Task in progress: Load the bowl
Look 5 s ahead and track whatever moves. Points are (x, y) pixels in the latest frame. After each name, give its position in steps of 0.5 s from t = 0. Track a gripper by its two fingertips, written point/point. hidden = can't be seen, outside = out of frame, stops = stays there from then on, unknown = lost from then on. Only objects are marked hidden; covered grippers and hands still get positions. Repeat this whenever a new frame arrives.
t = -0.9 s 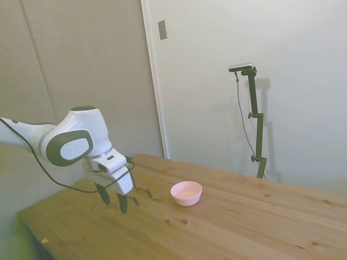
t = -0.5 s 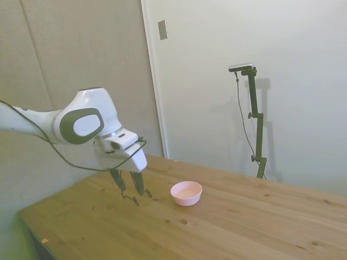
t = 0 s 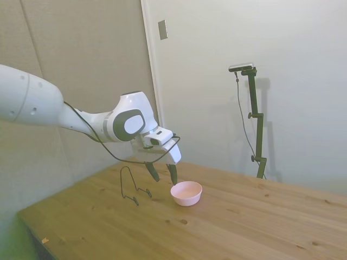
pink bowl: (187, 193) (187, 193) (187, 193) (187, 193) (188, 194) (191, 195) (175, 179) (157, 173) (146, 171) (137, 171) (135, 174)
gripper: (176, 182)/(161, 179) (185, 185)/(171, 181) (186, 192)/(173, 189) (186, 195)/(173, 191) (183, 194)/(177, 192) (182, 192)/(180, 192) (167, 174)/(167, 174) (148, 168)/(148, 168) (136, 165)/(136, 165) (129, 163)/(129, 163) (127, 164)/(127, 164)

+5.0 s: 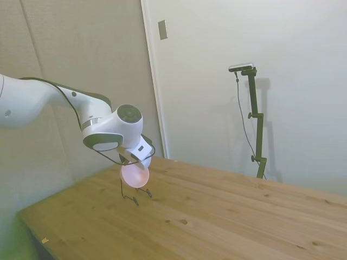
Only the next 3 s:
pink bowl: (135, 174) (134, 178) (134, 178) (132, 180) (133, 183) (134, 185) (134, 186)
gripper: (127, 164)/(127, 164) (127, 167)/(127, 167) (127, 167)/(127, 167) (125, 170)/(125, 170) (126, 172)/(126, 172) (127, 174)/(127, 174) (128, 175)/(126, 173)

